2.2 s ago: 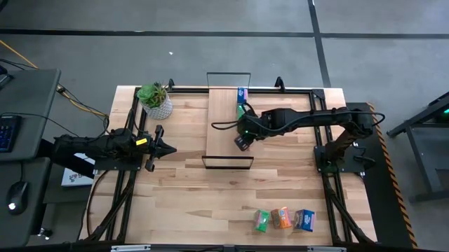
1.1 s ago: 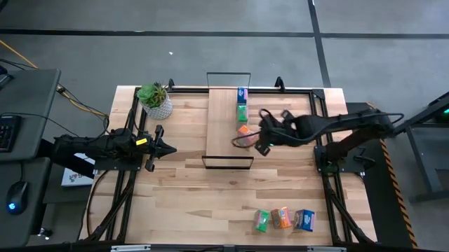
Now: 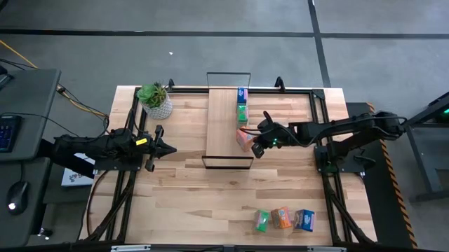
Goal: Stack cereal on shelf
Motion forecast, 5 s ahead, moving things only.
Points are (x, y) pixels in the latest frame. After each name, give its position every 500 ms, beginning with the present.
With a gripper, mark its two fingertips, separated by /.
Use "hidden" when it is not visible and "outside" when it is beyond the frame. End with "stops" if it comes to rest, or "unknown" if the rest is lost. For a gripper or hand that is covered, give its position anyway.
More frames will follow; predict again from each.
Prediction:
robot's right gripper: (252, 140)/(252, 140) (249, 139)/(249, 139) (250, 132)/(250, 132) (259, 147)/(259, 147) (253, 144)/(253, 144) (249, 148)/(249, 148) (247, 149)/(247, 149) (245, 152)/(245, 152) (255, 158)/(255, 158) (261, 149)/(261, 149) (265, 146)/(265, 146)

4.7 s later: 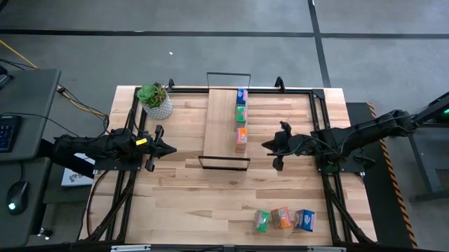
robot's left gripper: (176, 151)/(176, 151) (176, 151)/(176, 151) (176, 151)/(176, 151) (176, 151)/(176, 151) (176, 149)/(176, 149) (172, 139)/(172, 140) (175, 126)/(175, 137) (177, 124)/(178, 135) stops
robot's right gripper: (262, 145)/(262, 145) (268, 146)/(268, 146) (278, 136)/(278, 136) (274, 135)/(274, 135) (276, 133)/(276, 133) (276, 134)/(276, 134) (276, 131)/(276, 131) (277, 130)/(278, 123) (275, 140)/(274, 129) (262, 177)/(258, 161) (264, 204)/(255, 189)

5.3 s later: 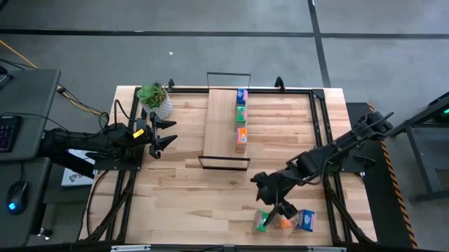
green cereal box: (261, 220) (261, 220) (261, 220) (261, 220) (261, 220) (253, 216) (232, 191) (213, 152) (223, 108) hidden hidden
robot's right gripper: (268, 215)/(257, 201) (270, 224)/(258, 211) (270, 223)/(257, 212) (270, 222)/(256, 213) (266, 220)/(254, 212) (260, 218)/(252, 212) (241, 204)/(236, 197) (219, 140)/(222, 131) (225, 113)/(231, 108) (221, 119)/(227, 115) (223, 119)/(229, 115)

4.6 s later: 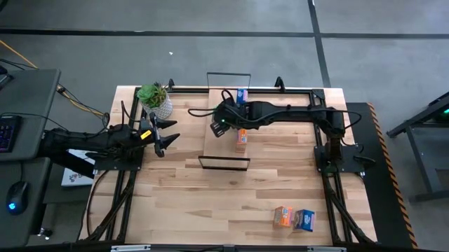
robot's right gripper: (221, 120)/(228, 116) (223, 118)/(230, 114) (224, 120)/(230, 116) (223, 121)/(231, 115) (220, 119)/(228, 112) (215, 121)/(220, 113) (218, 127)/(218, 127) (217, 122)/(217, 122) (221, 117)/(221, 117) (218, 110)/(218, 110) (218, 131)/(218, 131)

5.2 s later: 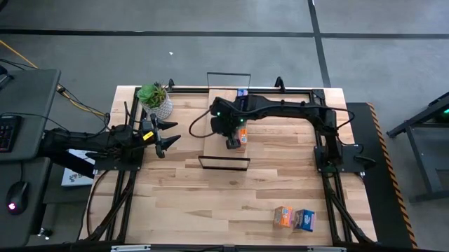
robot's left gripper: (178, 125)/(181, 136) (178, 125)/(181, 136) (178, 125)/(181, 136) (178, 125)/(181, 136) (178, 125)/(181, 136) (178, 125)/(181, 136) (178, 125)/(181, 137) (180, 132)/(180, 144) (181, 138)/(179, 151) stops
robot's right gripper: (220, 133)/(220, 133) (221, 127)/(221, 127) (223, 123)/(223, 123) (229, 130)/(229, 130) (262, 144)/(262, 144) (275, 149)/(275, 149) (265, 148)/(266, 146) (285, 183)/(293, 180) (284, 202)/(293, 201) (282, 210)/(293, 210) (280, 212)/(291, 211)

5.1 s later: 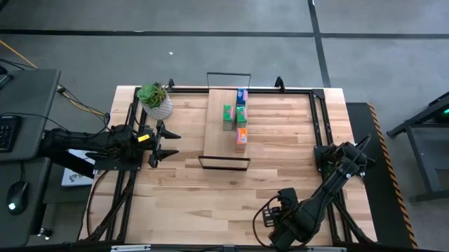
orange cereal box: hidden hidden hidden hidden hidden hidden hidden hidden (237, 210) (195, 167) hidden
robot's right gripper: (280, 213)/(291, 211) (278, 213)/(294, 211) (278, 213)/(296, 212) (276, 210)/(294, 209) (277, 213)/(295, 212) (275, 214)/(292, 213) (275, 214)/(291, 213) (280, 214)/(288, 213) (239, 215)/(244, 210) (200, 154)/(206, 149) (224, 131)/(231, 128)

